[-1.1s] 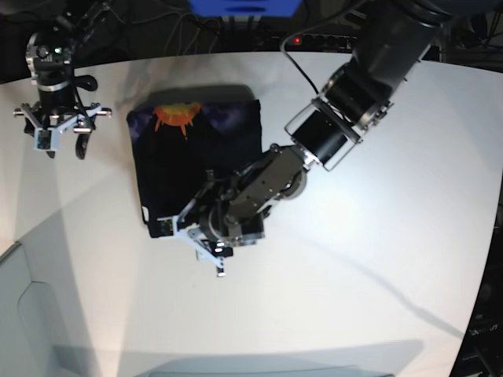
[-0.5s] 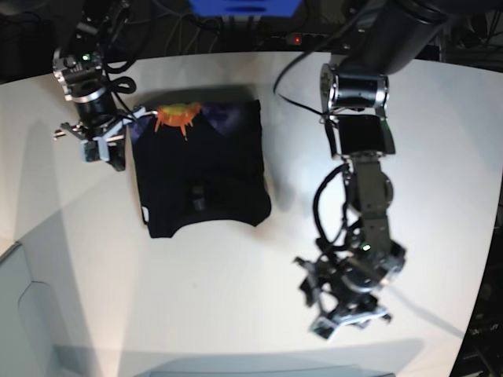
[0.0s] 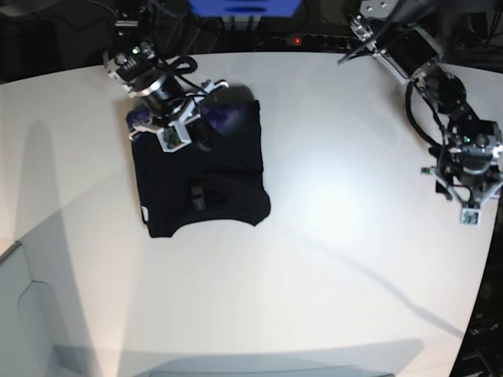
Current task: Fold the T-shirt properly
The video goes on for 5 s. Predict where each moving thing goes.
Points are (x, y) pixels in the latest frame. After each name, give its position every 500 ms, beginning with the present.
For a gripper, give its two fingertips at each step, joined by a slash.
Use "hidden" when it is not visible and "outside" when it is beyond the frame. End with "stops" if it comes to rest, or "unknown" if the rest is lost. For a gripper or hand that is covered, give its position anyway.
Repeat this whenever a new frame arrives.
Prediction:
black T-shirt with sun print: (199, 167) (199, 165) (200, 163) (200, 163) (198, 162) (196, 161) (194, 160) (199, 162) (208, 164) (213, 165) (215, 165)
robot's left gripper: (474, 197)/(451, 194) (492, 153)/(470, 152) (496, 138)/(473, 138) outside/(494, 104) outside/(501, 89) (495, 60)/(477, 63) (471, 39)/(471, 39) (458, 32)/(458, 32) (458, 32)/(458, 32) (454, 29)/(454, 29) (444, 11)/(444, 11)
robot's right gripper: (212, 146)/(211, 147) (226, 125)/(225, 125) (244, 176)/(244, 177) (262, 172)/(261, 173) (247, 149)/(246, 150) (202, 118)/(201, 118) (90, 152)/(89, 152) (115, 136)/(115, 136) (139, 131)/(138, 131) (151, 119)/(150, 119) (111, 110)/(110, 110)

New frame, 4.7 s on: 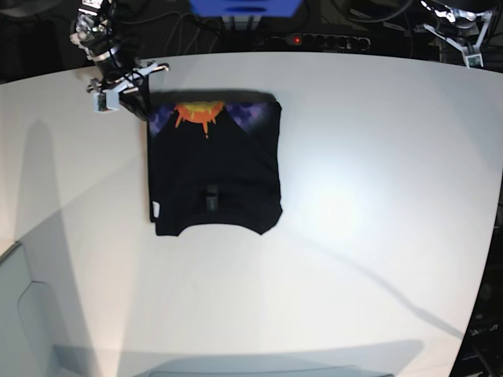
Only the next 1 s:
robot's left gripper: (454, 29)/(454, 29) (419, 1)/(419, 1) (350, 21)/(350, 21)
robot's right gripper: (149, 119)/(148, 119) (103, 69)/(102, 69) (146, 14)/(146, 14)

